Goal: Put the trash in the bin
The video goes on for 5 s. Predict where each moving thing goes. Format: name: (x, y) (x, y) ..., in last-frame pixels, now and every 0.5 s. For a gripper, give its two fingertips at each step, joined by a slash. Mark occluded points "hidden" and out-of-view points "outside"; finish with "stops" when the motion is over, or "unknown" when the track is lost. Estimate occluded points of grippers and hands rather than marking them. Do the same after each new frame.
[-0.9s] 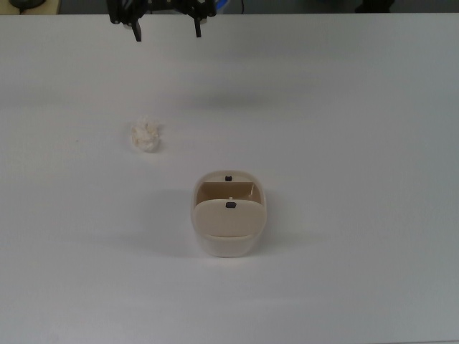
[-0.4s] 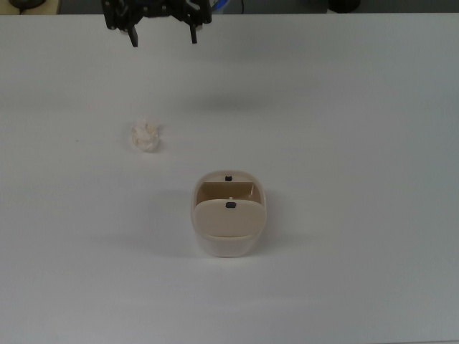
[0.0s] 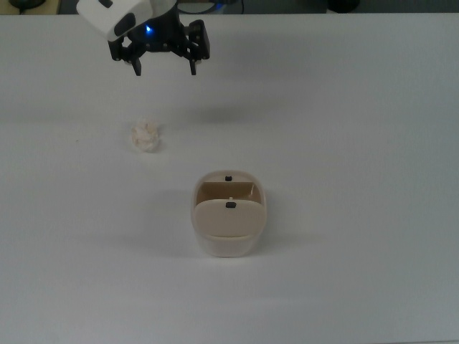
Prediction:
crumpled white paper ball: (146, 135) (146, 135) (146, 135) (146, 135) (146, 135) (144, 136) (131, 123) (149, 116) (199, 145) (218, 169) hidden
gripper: (141, 71)/(191, 71) (128, 97)/(175, 100) (129, 110)/(173, 114) (126, 118)/(168, 122) (126, 134)/(166, 138) (133, 137)/(156, 140) (127, 130)/(140, 132) (137, 112)/(153, 114) (198, 145)/(213, 148) (217, 176)/(230, 179) (204, 171)/(243, 181)

